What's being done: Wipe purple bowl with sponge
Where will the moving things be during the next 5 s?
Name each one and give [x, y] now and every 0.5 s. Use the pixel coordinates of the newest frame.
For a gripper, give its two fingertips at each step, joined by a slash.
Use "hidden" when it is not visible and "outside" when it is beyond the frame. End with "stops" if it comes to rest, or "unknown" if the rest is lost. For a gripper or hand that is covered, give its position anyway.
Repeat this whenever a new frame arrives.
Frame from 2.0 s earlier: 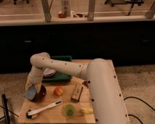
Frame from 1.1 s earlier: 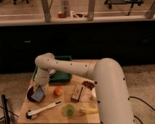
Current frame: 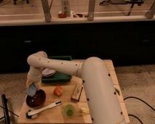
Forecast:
blue sponge: [32, 90] [29, 92] [30, 98] [36, 97] [37, 94] [31, 95] [27, 103] [34, 103] [38, 100] [34, 97] [32, 98]
dark purple bowl: [36, 98] [37, 99] [37, 98] [36, 99] [38, 99] [37, 101] [37, 101] [37, 101] [38, 101] [39, 101] [39, 101]
robot's right gripper: [31, 90]/[30, 90] [28, 92]/[27, 92] [29, 99]/[28, 98] [36, 97]/[35, 97] [37, 94]/[36, 93] [31, 95]/[29, 95] [27, 103]/[26, 103] [35, 104]/[34, 104] [38, 99]/[37, 98] [33, 96]/[32, 96] [29, 102]/[28, 101]

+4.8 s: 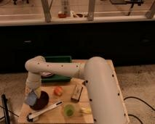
blue sponge: [31, 98] [34, 99] [37, 100] [39, 100] [34, 100] [36, 100] stops
dark purple bowl: [39, 101] [39, 101] [39, 101] [38, 101] [37, 103] stops
robot's right gripper: [31, 98]/[30, 98] [30, 105]/[29, 105] [39, 104]/[37, 104] [39, 100]/[38, 99] [34, 100]/[33, 99] [37, 100]/[36, 100] [37, 99]/[36, 99] stops

